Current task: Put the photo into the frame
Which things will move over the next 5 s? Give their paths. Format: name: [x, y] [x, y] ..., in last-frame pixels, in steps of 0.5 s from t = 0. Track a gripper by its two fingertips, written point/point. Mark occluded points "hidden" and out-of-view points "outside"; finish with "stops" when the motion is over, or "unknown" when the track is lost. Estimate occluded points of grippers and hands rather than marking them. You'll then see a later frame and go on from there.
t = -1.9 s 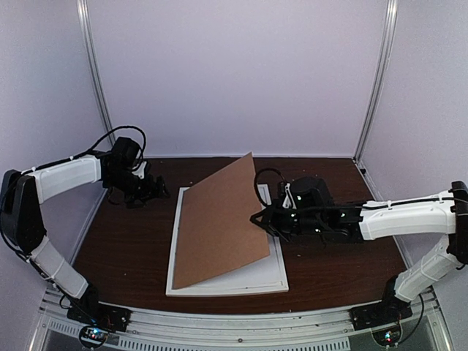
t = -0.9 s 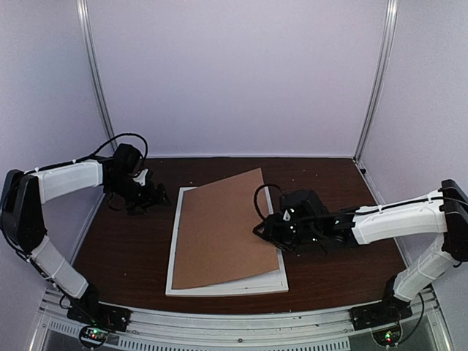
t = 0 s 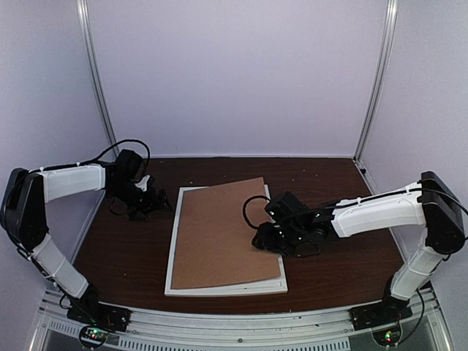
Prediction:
robot's left gripper: [149, 218]/[172, 210] [151, 220]/[173, 212] [151, 221]/[173, 213] [150, 225]/[172, 218] [152, 230]/[173, 223] [160, 232]/[180, 226] [172, 234]/[188, 229] [173, 235]/[189, 231] [172, 222]/[190, 220] [162, 217]/[180, 214] [159, 218]/[175, 215]
robot's right gripper: [253, 243]/[268, 247] [258, 250]/[274, 253] [260, 251]/[276, 253] [267, 251]/[284, 252] [272, 242]/[287, 242] [273, 229]/[287, 230] [269, 234]/[276, 235] [273, 234]/[282, 236] [269, 219]/[278, 220] [273, 220]/[276, 221] [274, 221]/[277, 221]

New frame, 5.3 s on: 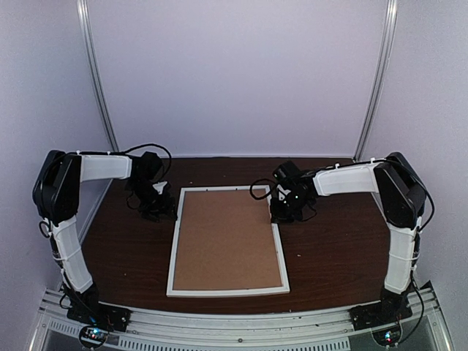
robot's left gripper: [160, 221]/[177, 219] [159, 228]/[177, 228] [161, 229]/[179, 229] [161, 228]/[179, 229] [166, 230]/[184, 231] [170, 231]/[190, 234] [156, 239]/[177, 242] [152, 250]/[173, 253] [154, 253]/[174, 255] [157, 253]/[178, 256] [160, 252]/[182, 256]

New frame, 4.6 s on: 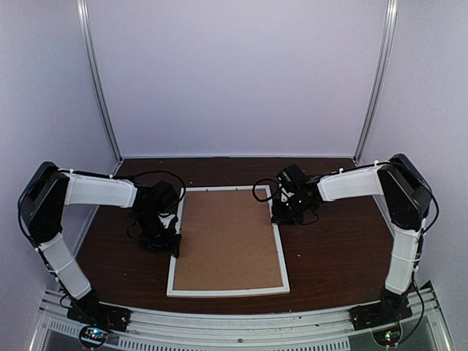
robot's left gripper: [157, 254]/[178, 257] [162, 250]/[183, 254] [165, 237]/[180, 237] [173, 237]/[179, 237] [174, 237]/[179, 237] [175, 238]/[179, 237] [178, 240]/[183, 240] stops
robot's right gripper: [274, 221]/[277, 222] [273, 221]/[277, 222] [273, 221]/[276, 222] [273, 221]/[276, 222] [273, 221]/[284, 222] [276, 202]/[287, 202] [277, 210]/[286, 209] [279, 207]/[289, 206] [280, 204]/[290, 204] [280, 209]/[289, 209] [279, 210]/[288, 209]

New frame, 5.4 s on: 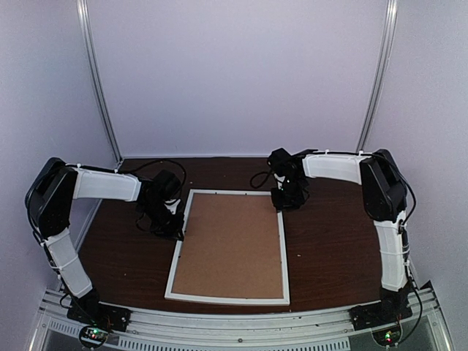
robot's right gripper: [277, 211]/[286, 211] [274, 213]/[282, 213] [271, 214]/[282, 213] [282, 225]/[292, 224] [281, 234]/[291, 233] [281, 234]/[291, 233] [282, 234]/[293, 233] [281, 235]/[291, 234] [277, 239]/[287, 238] [273, 238]/[284, 237] [276, 226]/[287, 226]

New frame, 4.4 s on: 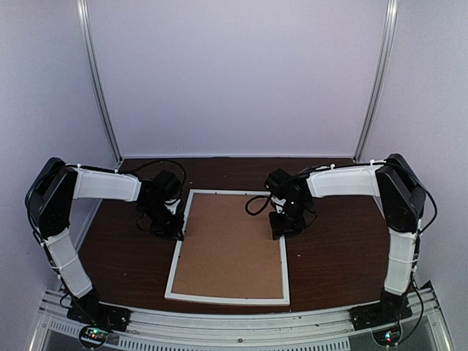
robot's right gripper: [273, 238]/[284, 237] [275, 226]/[286, 226] [278, 232]/[289, 232] [279, 235]/[290, 235] [278, 235]/[288, 235] [277, 229]/[287, 230] [280, 232]/[289, 233] [280, 236]/[290, 237] [279, 236]/[289, 237] [279, 236]/[289, 236] [281, 226]/[292, 226]

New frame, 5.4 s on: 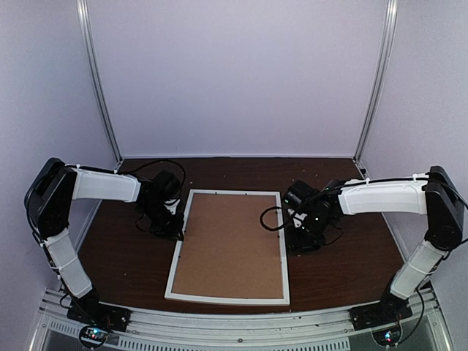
robot's left gripper: [179, 240]/[183, 240] [179, 240]/[183, 240] [179, 240]/[183, 240] [179, 240]/[183, 240] [179, 240]/[183, 240] [179, 240]/[183, 240] [179, 240]/[183, 240] [179, 240]/[183, 240] [179, 240]/[183, 240] [177, 240]/[189, 239] [172, 219]/[196, 220]
robot's right gripper: [288, 253]/[299, 252] [284, 261]/[295, 259] [283, 262]/[294, 260] [282, 262]/[293, 260] [281, 262]/[293, 260] [277, 263]/[288, 261] [274, 263]/[286, 260] [274, 252]/[287, 250] [277, 249]/[288, 248] [281, 247]/[286, 247] [287, 233]/[290, 232]

